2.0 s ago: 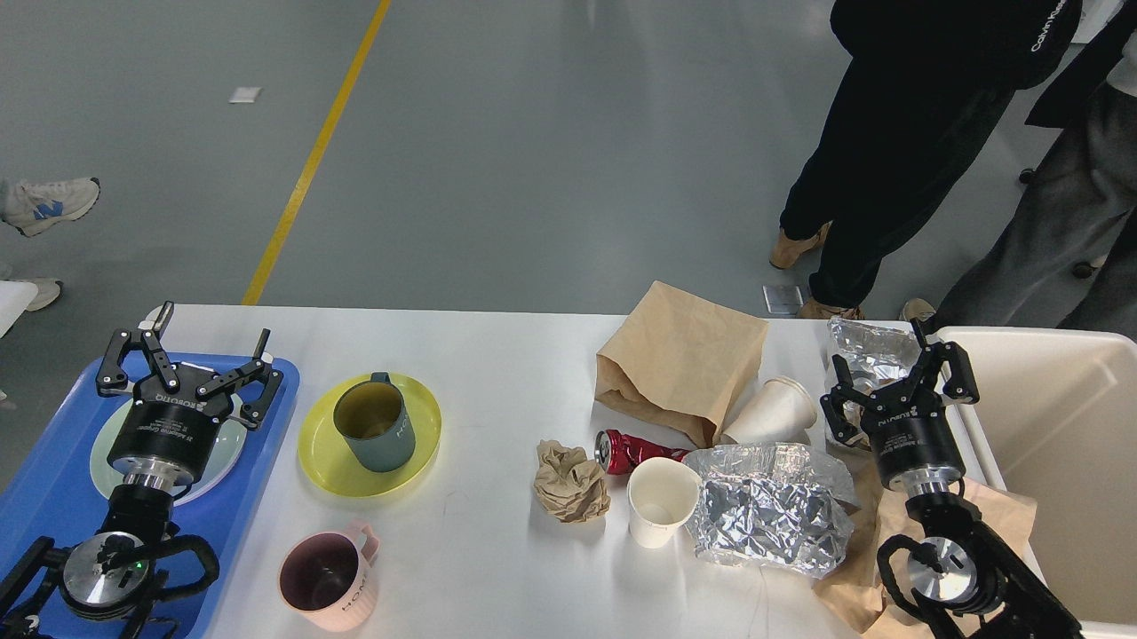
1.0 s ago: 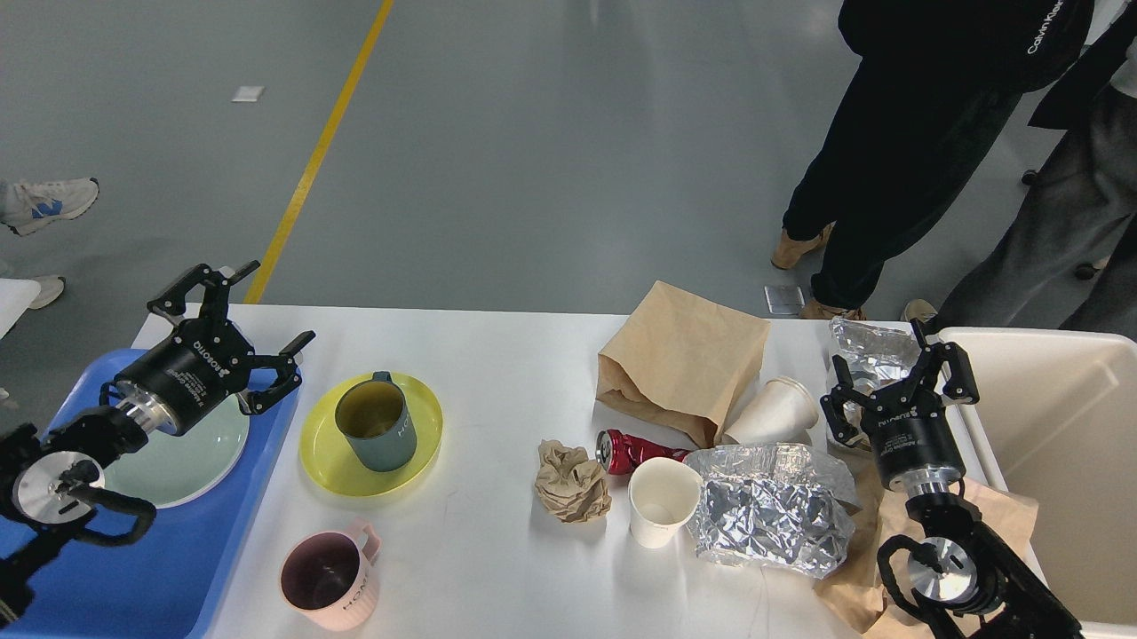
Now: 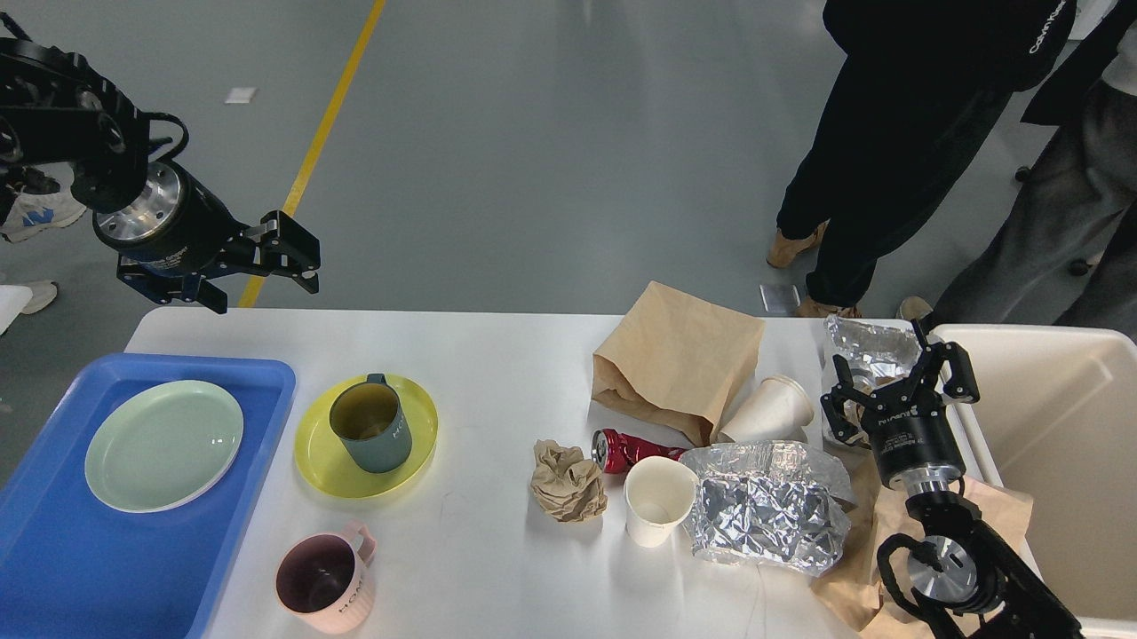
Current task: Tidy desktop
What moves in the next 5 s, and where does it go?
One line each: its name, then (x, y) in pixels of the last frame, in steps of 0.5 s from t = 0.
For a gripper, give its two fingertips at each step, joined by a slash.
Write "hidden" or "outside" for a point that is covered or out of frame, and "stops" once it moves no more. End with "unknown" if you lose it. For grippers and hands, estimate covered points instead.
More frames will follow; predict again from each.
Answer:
pink mug: (329, 579) (329, 579) (329, 579) (329, 579) (329, 579) (329, 579) (329, 579) (330, 579) (334, 577) (296, 495) (210, 418)
robot's left gripper: (310, 276)/(228, 295) (334, 358)/(220, 368) (358, 384)/(240, 404) (340, 353)/(233, 383) (266, 538)/(169, 561) (284, 577)/(197, 603) (321, 583)/(258, 600) (291, 597)/(287, 598) (298, 589)/(298, 589) (258, 514)/(258, 514) (184, 423)/(184, 423)

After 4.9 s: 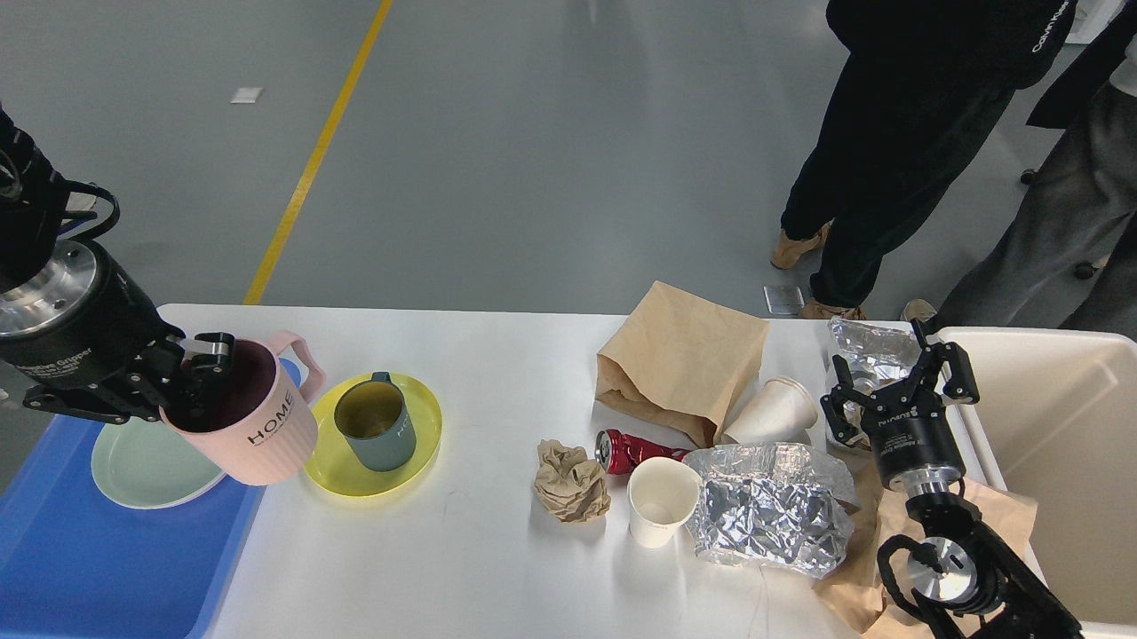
pink mug: (243, 410) (53, 457) (4, 519) (18, 548) (25, 563) (28, 547) (34, 556) stops
robot's left gripper: (195, 423)/(195, 423) outside outside outside outside outside (5, 533)/outside outside (261, 342)/(157, 367) (351, 355)/(244, 380) (366, 353)/(264, 380)

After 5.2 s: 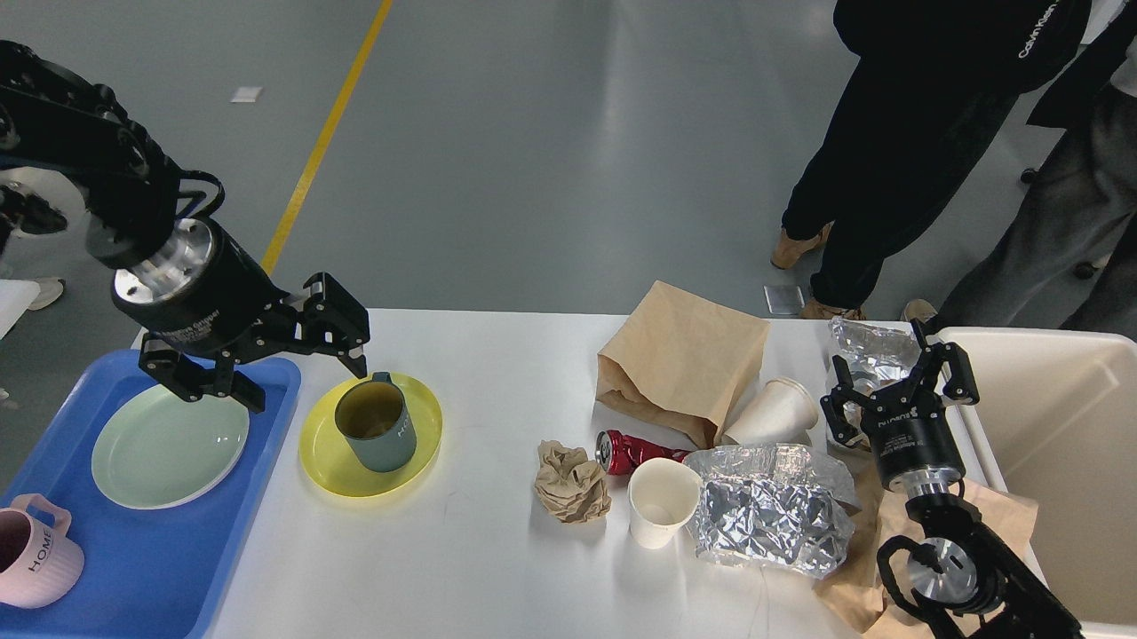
dark teal mug: (375, 424) (375, 424) (375, 424) (375, 424) (375, 424) (375, 424) (373, 427) (367, 426) (351, 430) (276, 438) (200, 447)
robot's left gripper: (357, 370)/(264, 399) (358, 408)/(289, 439) (357, 404)/(295, 437) (362, 420)/(304, 449) (370, 429)/(331, 447) (365, 426)/(337, 439) (347, 440)/(347, 440) (337, 440)/(337, 440) (315, 432)/(315, 432) (286, 367)/(286, 367) (201, 401)/(201, 401)

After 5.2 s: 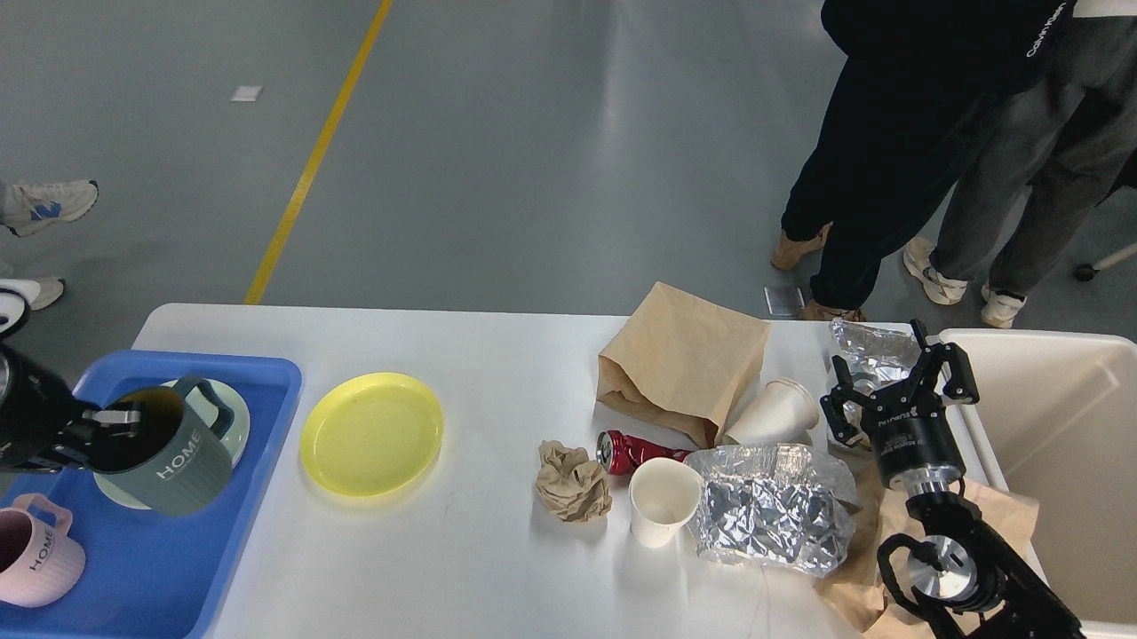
dark teal mug: (163, 451) (132, 521) (133, 549) (134, 565) stops
robot's left gripper: (114, 471)/(114, 471) (70, 556)/(70, 556) (95, 569)/(93, 570) (132, 560)/(50, 587) (132, 559)/(45, 589) (130, 481)/(34, 508) (359, 332)/(260, 345) (388, 352)/(289, 371) (342, 425)/(272, 473) (349, 452)/(306, 511) (350, 444)/(311, 500)

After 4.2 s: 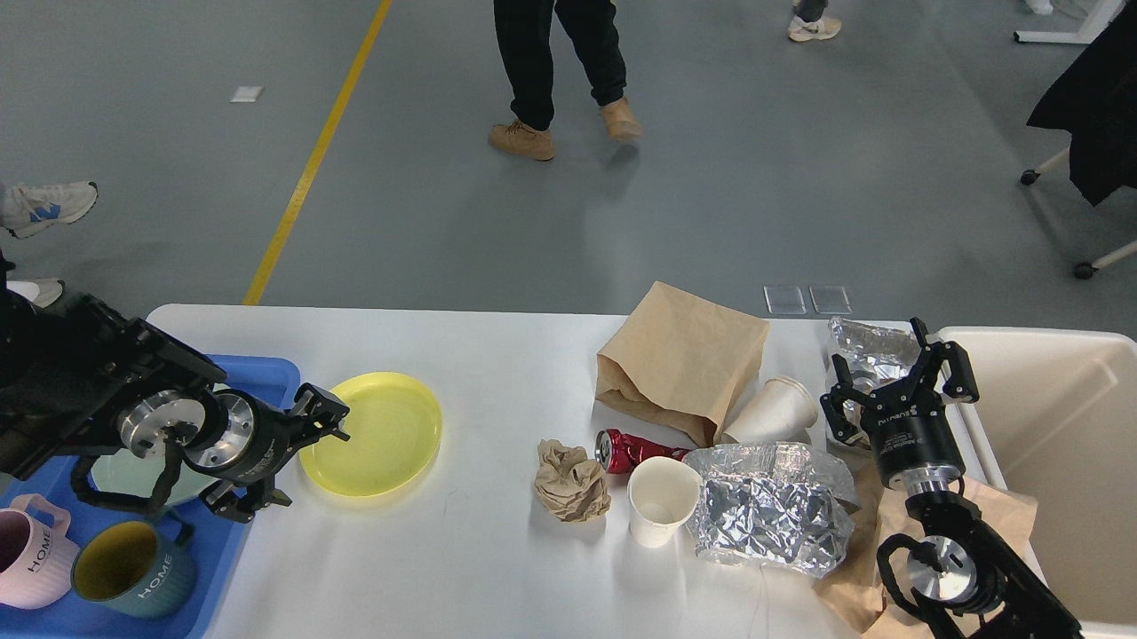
yellow plate: (370, 435) (370, 435) (370, 435) (373, 437) (380, 441) (383, 443) (378, 427) (370, 342) (274, 326) (103, 389) (133, 421)
robot's left gripper: (337, 440)/(283, 498) (349, 451)/(307, 508) (343, 453)/(310, 499) (342, 470)/(324, 497) (336, 494)/(336, 494) (335, 498)/(335, 498) (323, 484)/(323, 484) (301, 399)/(301, 399) (183, 384)/(183, 384) (28, 448)/(28, 448) (66, 478)/(66, 478)

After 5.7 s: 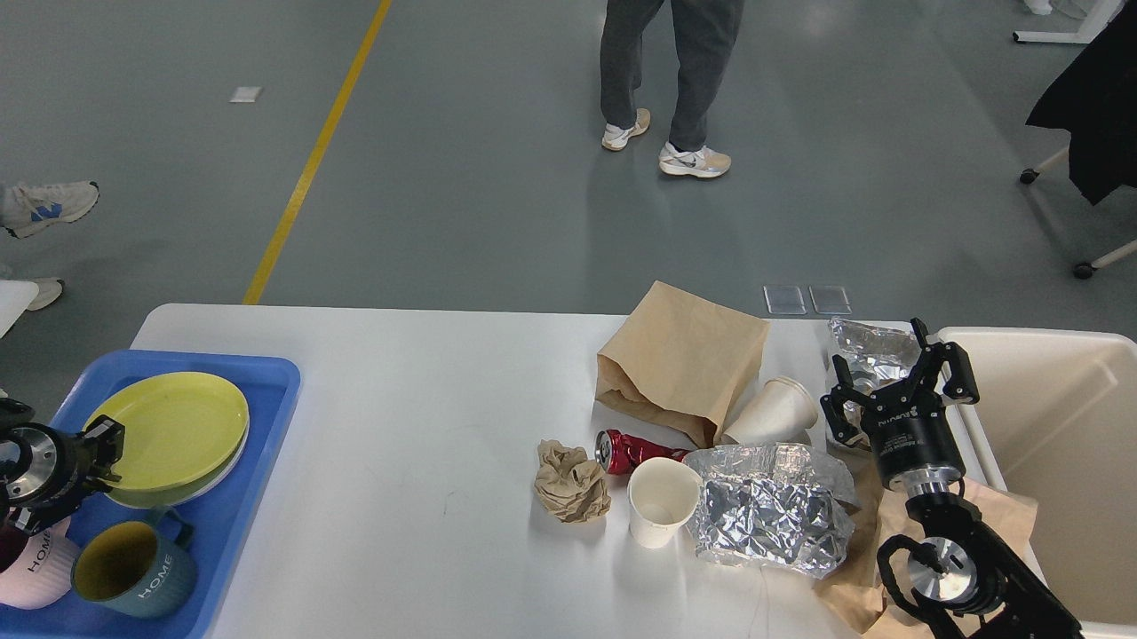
robot's left gripper: (111, 470)/(87, 498) (108, 428)/(57, 491) (170, 260)/(187, 330) (184, 226)/(250, 276) (140, 328)/(223, 346) (169, 296)/(251, 314) (211, 281)/(289, 298) (269, 286)/(343, 307) (251, 306)/(327, 322) (257, 304)/(332, 326) (213, 300)/(291, 323)

